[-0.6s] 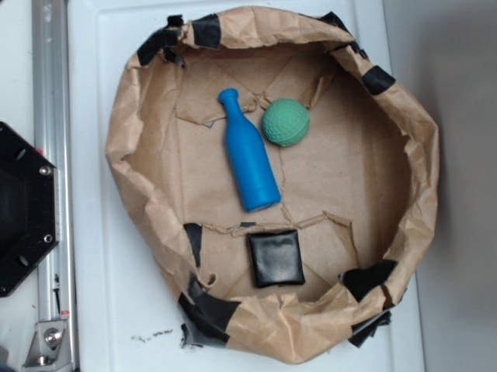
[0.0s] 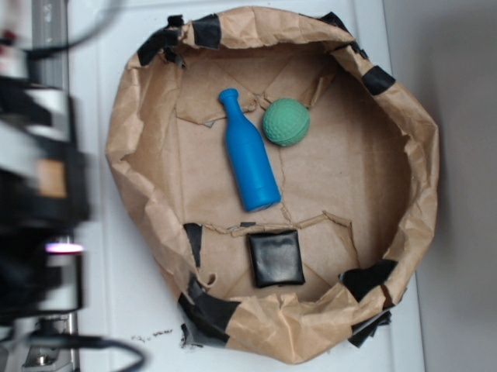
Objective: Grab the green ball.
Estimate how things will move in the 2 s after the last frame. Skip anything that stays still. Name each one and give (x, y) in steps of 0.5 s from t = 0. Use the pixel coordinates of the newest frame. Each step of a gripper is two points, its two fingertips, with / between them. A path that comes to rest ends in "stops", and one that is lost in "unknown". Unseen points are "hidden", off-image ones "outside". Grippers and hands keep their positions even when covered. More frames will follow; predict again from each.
green dimpled ball: (286, 122) (286, 122) hidden (287, 125) (291, 143)
robot's right gripper: (46, 135)/(46, 252) (234, 132)/(240, 222) (254, 93)/(287, 159) (279, 101)/(310, 157) (287, 128)/(304, 174)

